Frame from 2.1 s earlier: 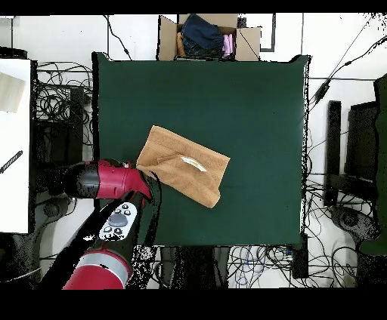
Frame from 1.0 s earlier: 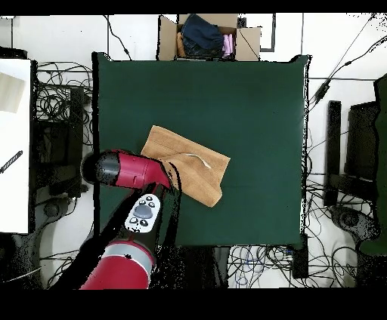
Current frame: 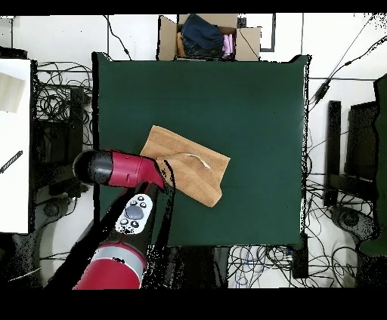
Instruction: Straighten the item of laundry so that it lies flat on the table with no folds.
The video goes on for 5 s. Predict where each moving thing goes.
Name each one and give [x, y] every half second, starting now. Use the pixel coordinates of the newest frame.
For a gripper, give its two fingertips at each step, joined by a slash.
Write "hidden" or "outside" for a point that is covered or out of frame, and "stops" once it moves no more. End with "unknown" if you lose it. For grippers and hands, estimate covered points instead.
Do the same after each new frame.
gripper: [127, 159]/[139, 160] [115, 161]/[127, 161] [113, 158]/[124, 157] [115, 152]/[126, 152] [111, 150]/[123, 149] [109, 142]/[120, 141] [111, 136]/[123, 136] [121, 132]/[133, 132] [127, 130]/[139, 130] [133, 131]/[145, 132] [144, 135]/[156, 136]

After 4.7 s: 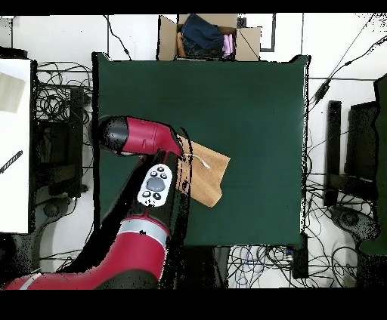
gripper: [137, 133]/[149, 133] [148, 136]/[159, 137] [150, 135]/[161, 136] [149, 136]/[161, 136] [152, 135]/[164, 136] [158, 135]/[170, 136] [159, 136]/[171, 137] [160, 135]/[171, 136] [162, 139]/[173, 139] [162, 142]/[173, 143] [162, 145]/[173, 145]

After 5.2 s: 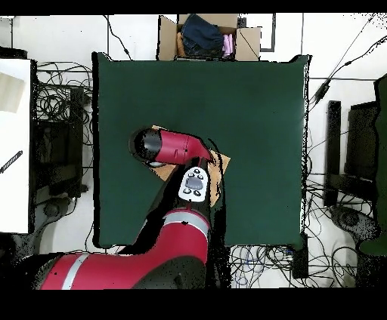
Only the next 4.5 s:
tan towel: [185, 165] [185, 165] [184, 166] [184, 167] [183, 168] [184, 169] [184, 171] [185, 175] [184, 179] [182, 181]
gripper: [162, 147]/[173, 147] [162, 151]/[173, 151] [164, 157]/[175, 156] [164, 161]/[175, 161] [163, 169]/[175, 169] [164, 175]/[175, 175] [165, 181]/[176, 181] [164, 191]/[175, 191] [162, 200]/[173, 200] [157, 207]/[168, 207]

